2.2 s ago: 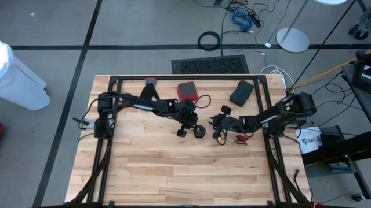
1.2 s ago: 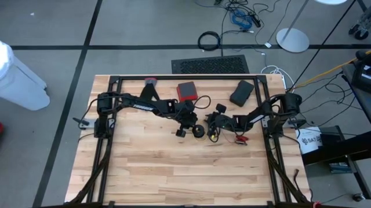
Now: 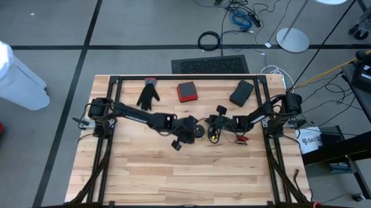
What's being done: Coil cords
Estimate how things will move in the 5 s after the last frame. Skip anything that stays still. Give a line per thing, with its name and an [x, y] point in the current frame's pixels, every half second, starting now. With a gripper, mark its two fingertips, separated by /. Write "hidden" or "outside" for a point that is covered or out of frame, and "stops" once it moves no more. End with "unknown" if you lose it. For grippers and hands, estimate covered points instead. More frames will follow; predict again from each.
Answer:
black spool: [198, 131] [199, 131] [199, 130] [201, 128] [203, 127] stops
robot's left gripper: [195, 135]/[193, 138] [196, 133]/[193, 138] [199, 132]/[196, 137] [201, 129]/[199, 134] [199, 130]/[199, 131] [199, 130]/[198, 131] [200, 127]/[199, 129] [201, 129]/[200, 131] [201, 126]/[201, 128] [204, 127]/[203, 128] [206, 130]/[205, 131]
robot's right gripper: [206, 120]/[206, 120] [205, 121]/[205, 121] [205, 121]/[205, 121] [205, 121]/[205, 121] [208, 123]/[208, 123] [211, 127]/[211, 127] [212, 129]/[212, 129] [212, 129]/[212, 129] [209, 131]/[210, 131] [207, 133]/[207, 133] [206, 133]/[206, 133]

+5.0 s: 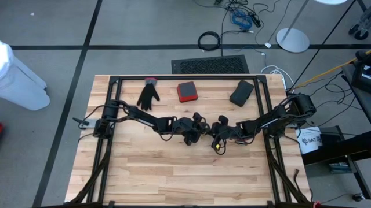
black spool: [205, 128] [203, 127] [201, 120] [201, 114] [206, 107] [211, 106] [216, 108] [219, 109] [207, 118] [208, 113] [209, 108]
yellow cord: [207, 132] [206, 131] [205, 125] [206, 118] [211, 110] [214, 109] [217, 110] [217, 109] [209, 118] [210, 114] [210, 111]
robot's left gripper: [206, 130]/[205, 131] [205, 127]/[205, 127] [203, 123]/[203, 123] [200, 113]/[200, 114] [208, 102]/[208, 102] [214, 101]/[214, 101] [216, 104]/[217, 104] [216, 102]/[217, 103] [208, 113]/[208, 114] [210, 105]/[210, 105] [211, 103]/[211, 104]
robot's right gripper: [206, 133]/[206, 133] [209, 131]/[209, 131] [218, 127]/[218, 127] [219, 132]/[219, 132] [210, 132]/[210, 132] [208, 128]/[208, 128] [207, 124]/[207, 124] [214, 119]/[214, 119] [216, 118]/[216, 118] [214, 110]/[214, 110] [214, 107]/[214, 107]

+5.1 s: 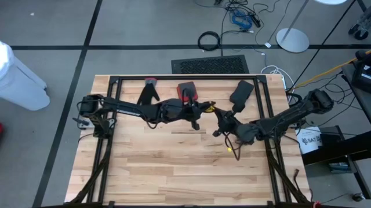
black spool: [209, 107] [203, 112] [198, 116] [194, 113] [191, 106] [191, 105] [190, 106] stops
yellow cord: [210, 110] [205, 114] [200, 118] [196, 116] [192, 112] [194, 109] [193, 112] [197, 114] [194, 111] [190, 109] [188, 109]
robot's left gripper: [210, 105]/[210, 105] [202, 115]/[202, 116] [194, 115]/[194, 115] [193, 110]/[193, 111] [190, 103]/[190, 103] [190, 101]/[190, 102] [189, 102]/[190, 102] stops
robot's right gripper: [213, 109]/[213, 109] [205, 120]/[205, 120] [203, 120]/[203, 120] [202, 117]/[202, 117] [196, 126]/[196, 126] [204, 122]/[204, 122] [214, 122]/[214, 122] [228, 115]/[228, 115] [226, 118]/[228, 116] [211, 127]/[215, 121] [189, 122]/[192, 117]

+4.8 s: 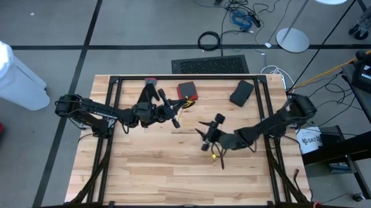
black spool: [188, 103] [188, 104] [188, 105] [188, 106] [187, 106] [185, 105] [184, 107] [187, 118] stops
yellow cord: [188, 109] [189, 110] [191, 111] [192, 113] [191, 111] [190, 110] [190, 112] [193, 121] stops
robot's left gripper: [187, 100]/[187, 100] [187, 101]/[187, 102] [188, 103]/[188, 103] [187, 102]/[187, 102] [185, 100]/[186, 100] [185, 100]/[185, 101] [185, 101]/[185, 101] [187, 115]/[188, 115] [188, 115]/[189, 117] [189, 113]/[191, 118] [191, 113]/[192, 119]
robot's right gripper: [195, 128]/[198, 122] [185, 114]/[188, 109] [183, 112]/[185, 106] [180, 112]/[180, 112] [180, 121]/[180, 121] [194, 112]/[194, 112] [192, 116]/[192, 116] [198, 125]/[198, 125] [199, 129]/[199, 129] stops

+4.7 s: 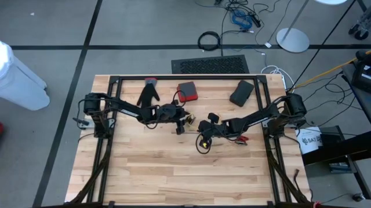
black spool: [190, 120] [189, 120] [189, 120] [189, 120] [188, 121] [188, 122] [188, 122] [189, 123] [189, 124] [188, 118] [186, 110]
robot's left gripper: [190, 114]/[191, 120] [190, 110]/[191, 117] [182, 118]/[184, 125] [182, 118]/[184, 125] [184, 119]/[185, 122] [184, 121]/[185, 124] [184, 121]/[185, 124] [183, 123]/[184, 126] [183, 123]/[183, 123] [182, 117]/[182, 117] [180, 108]/[180, 108]
robot's right gripper: [198, 131]/[198, 131] [198, 131]/[198, 131] [198, 131]/[198, 131] [197, 131]/[197, 131] [197, 131]/[197, 131] [197, 131]/[197, 131] [197, 131]/[197, 131] [197, 131]/[197, 131] [197, 131]/[197, 131] [201, 128]/[201, 127] [207, 125]/[210, 120]

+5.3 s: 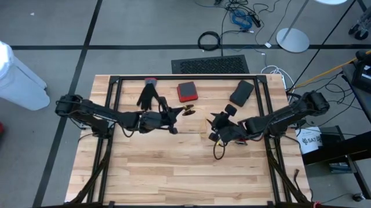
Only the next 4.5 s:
black spool: [188, 110] [192, 114] [193, 114] [194, 115] [195, 116] [195, 118] [196, 117] [195, 110] [192, 107] [192, 103]
yellow cord: [198, 119] [199, 120] [199, 120] [198, 120] [198, 121] [198, 122] [197, 122] [196, 119] [198, 121] [200, 130]
robot's left gripper: [183, 108]/[183, 108] [185, 110]/[185, 110] [185, 110]/[185, 110] [188, 112]/[188, 112] [189, 114]/[189, 114] [189, 114]/[189, 114] [190, 115]/[190, 115] [189, 108]/[189, 108] [186, 106]/[186, 106] [188, 102]/[188, 102]
robot's right gripper: [208, 119]/[211, 114] [206, 115]/[209, 110] [207, 114]/[210, 109] [201, 115]/[203, 110] [201, 114]/[204, 109] [197, 121]/[199, 117] [196, 120]/[197, 119] [192, 121]/[192, 120] [199, 117]/[200, 117] [206, 122]/[206, 122]

